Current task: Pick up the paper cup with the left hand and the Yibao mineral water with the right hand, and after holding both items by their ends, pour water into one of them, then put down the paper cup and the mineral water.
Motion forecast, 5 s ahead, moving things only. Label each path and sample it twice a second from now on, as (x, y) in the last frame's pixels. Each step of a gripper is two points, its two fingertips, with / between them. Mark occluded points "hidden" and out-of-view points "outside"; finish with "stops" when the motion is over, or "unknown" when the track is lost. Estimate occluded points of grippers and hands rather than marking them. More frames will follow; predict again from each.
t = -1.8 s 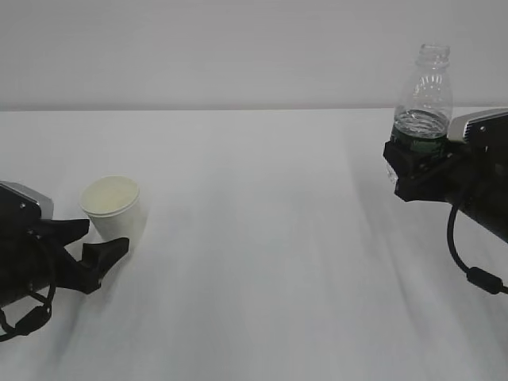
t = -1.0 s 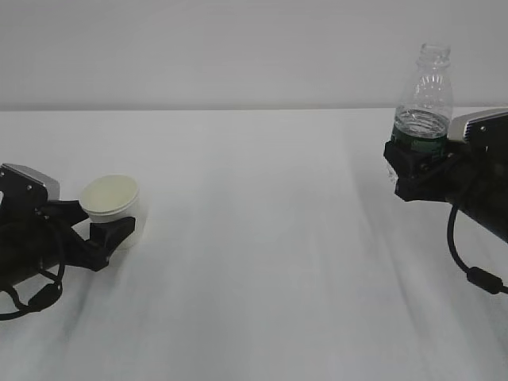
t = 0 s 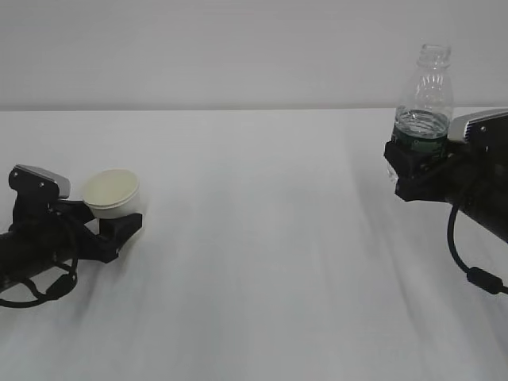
white paper cup: (115, 204) (114, 201) (115, 201) (115, 200) (115, 200) (120, 203) (125, 206) (128, 198) (130, 189) (138, 199) (165, 213)
robot's left gripper: (106, 208)/(136, 220) (110, 198)/(140, 208) (110, 198)/(140, 208) (111, 198)/(137, 207) (113, 199)/(138, 208) (119, 201)/(141, 210) (124, 203)/(147, 215) (129, 204)/(151, 215) (131, 186)/(153, 198) (140, 196)/(160, 210) (175, 211)/(192, 229)

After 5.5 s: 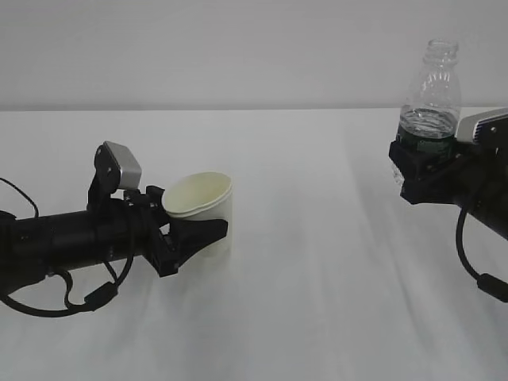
white paper cup: (200, 213) (208, 217) (238, 211) (267, 212) (278, 212) (284, 212) stops
clear water bottle with green label: (427, 120) (427, 120) (427, 121) (427, 121) (425, 121) (423, 122) (416, 123) (409, 121) (409, 112) (412, 100) (424, 91)
robot's left gripper: (206, 208)/(223, 227) (213, 211)/(229, 231) (244, 206)/(260, 229) (276, 209)/(292, 235) (286, 199)/(301, 226) (287, 209)/(301, 236) (292, 206)/(305, 233) (294, 205)/(307, 232) stops
robot's right gripper: (396, 150)/(427, 141) (396, 150)/(426, 142) (395, 150)/(426, 142) (395, 150)/(426, 142) (395, 150)/(426, 142) (395, 151)/(426, 141) (387, 157)/(417, 142) (384, 153)/(413, 134) (389, 129)/(419, 109) (386, 135)/(416, 115) (392, 136)/(422, 118)

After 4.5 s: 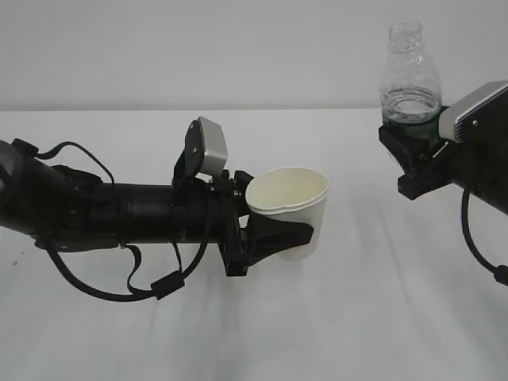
white paper cup: (288, 210) (288, 210) (288, 210) (288, 210) (288, 210) (289, 210) (289, 210) (291, 210) (296, 211) (301, 209) (306, 202)
clear water bottle with green label: (411, 101) (424, 92) (436, 83) (449, 73) (451, 66) (454, 60) (451, 50) (446, 42) (450, 43) (447, 52) (431, 77)
robot's left gripper: (296, 204)/(308, 231) (296, 204)/(308, 230) (296, 204)/(308, 230) (296, 204)/(308, 230) (296, 204)/(308, 230) (296, 204)/(309, 229) (297, 204)/(309, 229) (297, 204)/(309, 229) (299, 206)/(310, 232) (307, 203)/(316, 231) (312, 195)/(320, 223)
robot's right gripper: (386, 134)/(416, 114) (390, 137)/(420, 119) (402, 127)/(435, 110) (419, 107)/(454, 91) (424, 107)/(459, 90) (421, 108)/(456, 88) (424, 77)/(461, 57) (410, 82)/(444, 56) (425, 77)/(461, 51) (420, 90)/(454, 64) (414, 117)/(444, 88)

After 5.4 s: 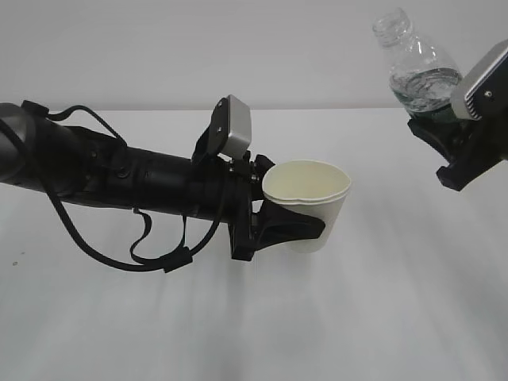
clear water bottle with green label: (429, 87) (427, 95) (426, 101) (422, 110) (419, 122) (418, 128) (416, 133) (415, 140) (416, 139) (416, 137) (415, 131)
robot's right gripper: (417, 125)/(445, 94) (421, 133)/(447, 100) (423, 137)/(448, 103) (422, 146)/(444, 110) (423, 155)/(441, 118) (424, 158)/(440, 121) (425, 161)/(440, 123) (423, 166)/(435, 126) (432, 159)/(443, 118) (428, 163)/(437, 122) (431, 151)/(439, 109)

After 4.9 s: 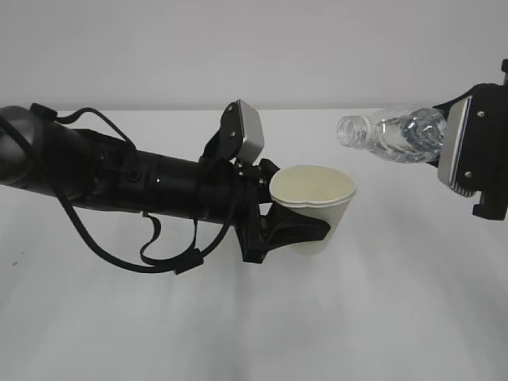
robot's right gripper: (431, 155)/(438, 114) (432, 150)/(438, 108) (432, 151)/(438, 109) (432, 152)/(436, 110) (432, 146)/(435, 103) (432, 147)/(433, 105) (432, 148)/(433, 106) (432, 148)/(433, 106) (435, 142)/(435, 100) stops

